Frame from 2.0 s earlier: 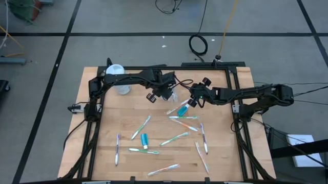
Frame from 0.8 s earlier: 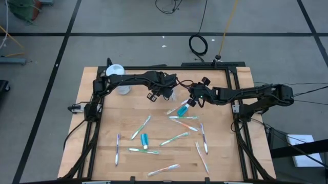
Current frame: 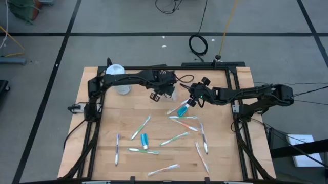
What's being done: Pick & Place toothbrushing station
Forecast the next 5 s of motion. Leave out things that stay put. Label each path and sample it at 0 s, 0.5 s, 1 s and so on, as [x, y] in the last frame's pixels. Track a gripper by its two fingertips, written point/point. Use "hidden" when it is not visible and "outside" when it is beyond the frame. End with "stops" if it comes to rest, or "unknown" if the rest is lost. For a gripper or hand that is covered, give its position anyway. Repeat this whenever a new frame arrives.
robot's left gripper: [165, 85]/[163, 89] [169, 87]/[168, 91] [167, 88]/[167, 92] [166, 81]/[166, 85] [164, 77]/[164, 81] [161, 78]/[160, 82] [128, 98]/[128, 102] [131, 115]/[132, 119] [138, 113]/[140, 117] [145, 119]/[146, 124] [145, 118]/[147, 121]

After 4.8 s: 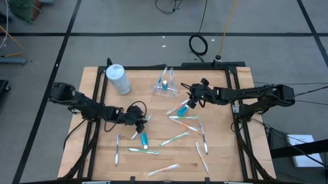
green toothbrush: [141, 127] [141, 127] [149, 107] [151, 82] [156, 75] [155, 78] stops
robot's left gripper: [145, 117]/[148, 121] [146, 118]/[147, 119] [153, 106]/[153, 106] [148, 75]/[149, 75] [156, 69]/[156, 69] [156, 73]/[156, 73] [153, 75]/[156, 77] [146, 74]/[151, 78] [143, 77]/[148, 82] stops
robot's right gripper: [187, 92]/[189, 88] [187, 92]/[189, 88] [187, 92]/[190, 88] [187, 92]/[190, 88] [187, 92]/[190, 88] [187, 92]/[190, 88] [187, 92]/[190, 88] [183, 96]/[185, 92] [173, 115]/[174, 110] [195, 118]/[196, 114] [195, 119]/[196, 114]

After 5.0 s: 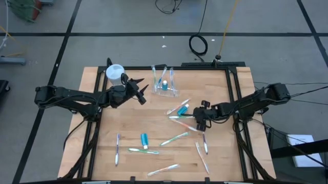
green toothbrush: [183, 118] [181, 117] [185, 99] [184, 82] [182, 77] [181, 84] [178, 89] stops
robot's left gripper: [145, 79]/[149, 85] [143, 78]/[148, 83] [134, 75]/[139, 81] [133, 76]/[138, 82] [134, 78]/[139, 84] [134, 78]/[139, 83] [134, 78]/[139, 84] [134, 79]/[139, 85] [137, 83]/[141, 90] stops
robot's right gripper: [195, 119]/[196, 114] [196, 118]/[196, 118] [191, 105]/[191, 105] [192, 69]/[192, 69] [190, 68]/[190, 68] [190, 75]/[190, 75] [185, 78]/[184, 77] [201, 73]/[204, 69] [184, 87]/[188, 82] [179, 115]/[181, 110] [188, 110]/[190, 106]

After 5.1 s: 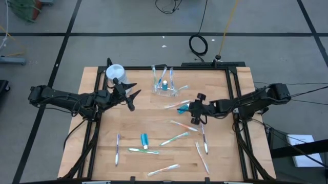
blue toothpaste tube: [184, 108] [184, 108] [183, 109] [181, 116] [180, 121] [180, 123] [178, 119] [176, 113] [174, 108] stops
robot's left gripper: [137, 84]/[141, 90] [137, 83]/[141, 90] [137, 83]/[141, 89] [137, 83]/[141, 89] [137, 83]/[141, 90] [137, 83]/[141, 89] [137, 83]/[141, 89] [138, 84]/[142, 91] [155, 98]/[157, 104] [165, 103]/[167, 107] [166, 104]/[169, 109]
robot's right gripper: [188, 109]/[189, 105] [187, 109]/[187, 104] [187, 108]/[187, 103] [186, 110]/[185, 108] [183, 113]/[183, 110] [181, 126]/[181, 120] [181, 125]/[181, 118] [179, 123]/[179, 118] [170, 106]/[170, 101] stops

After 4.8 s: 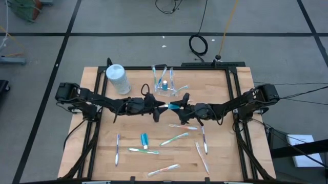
blue toothpaste tube: [173, 106] [173, 106] [171, 105] [167, 97] [162, 87] [164, 88] [165, 89] stops
robot's left gripper: [166, 103]/[168, 108] [167, 106]/[168, 109] [167, 106]/[168, 109] [160, 96]/[161, 99] [159, 84]/[159, 87] [161, 86]/[160, 90] [161, 84]/[161, 89] [159, 88]/[158, 93] [133, 111]/[134, 116] [117, 132]/[120, 136] [115, 134]/[119, 137]
robot's right gripper: [170, 107]/[170, 103] [170, 107]/[170, 102] [170, 109]/[171, 103] [171, 113]/[173, 106] [173, 119]/[174, 112] stops

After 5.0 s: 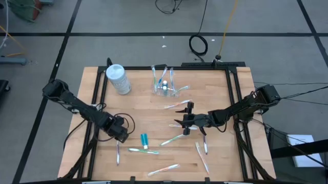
purple toothbrush: [118, 149] [121, 147] [133, 134] [159, 100] [158, 78] [158, 82] stops
robot's left gripper: [115, 134]/[119, 137] [122, 134]/[123, 135] [138, 131]/[138, 131] [158, 98]/[159, 98] [158, 72]/[158, 72] [159, 74]/[160, 75] [154, 78]/[155, 78] [153, 77]/[156, 81] [149, 76]/[153, 81] [151, 79]/[154, 84] [152, 80]/[155, 85]
robot's right gripper: [174, 119]/[175, 112] [174, 119]/[175, 112] [174, 119]/[175, 112] [174, 119]/[175, 112] [174, 119]/[175, 112] [174, 119]/[175, 112] [174, 119]/[176, 112] [176, 120]/[177, 113] [195, 138]/[196, 132] [203, 133]/[207, 128] [202, 130]/[204, 128]

